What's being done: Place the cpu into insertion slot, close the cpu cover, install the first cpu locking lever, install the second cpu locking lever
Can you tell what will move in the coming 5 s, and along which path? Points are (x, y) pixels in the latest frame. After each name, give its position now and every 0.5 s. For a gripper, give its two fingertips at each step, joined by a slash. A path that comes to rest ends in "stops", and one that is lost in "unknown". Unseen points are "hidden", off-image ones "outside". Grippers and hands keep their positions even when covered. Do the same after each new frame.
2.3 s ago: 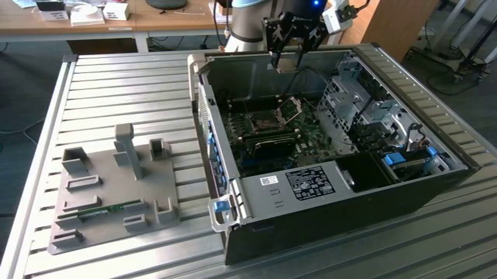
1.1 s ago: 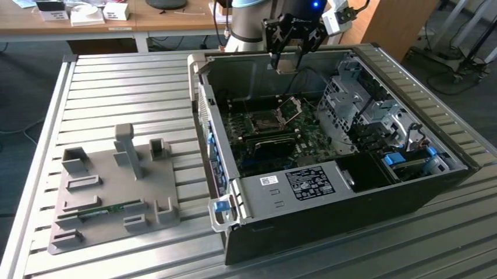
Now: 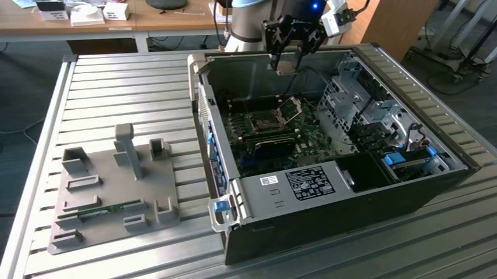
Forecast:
square silver CPU: (286, 67) (285, 69) (285, 71) (284, 73) (283, 74) stops

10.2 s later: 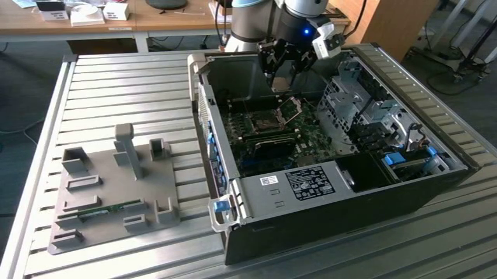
square silver CPU: (280, 85) (280, 86) (280, 87) (280, 88) (280, 88) (280, 89) (280, 90) (279, 91) (278, 92) stops
gripper: (288, 84)/(271, 85) (287, 85)/(270, 86) (287, 86)/(270, 88) (287, 87)/(270, 88) (287, 87)/(270, 89) (287, 87)/(270, 89) (286, 88)/(270, 90) (286, 89)/(269, 91) (286, 90)/(269, 92) stops

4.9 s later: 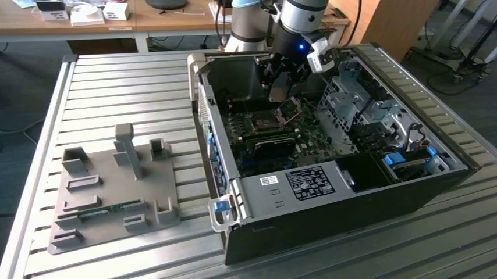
square silver CPU: (277, 95) (277, 96) (276, 98) (275, 99) (275, 100) (274, 102) stops
gripper: (285, 93)/(268, 95) (283, 95)/(267, 96) (282, 96)/(266, 98) (282, 98)/(266, 100) (282, 99)/(265, 100) (281, 100)/(264, 101) (279, 101)/(263, 103) stops

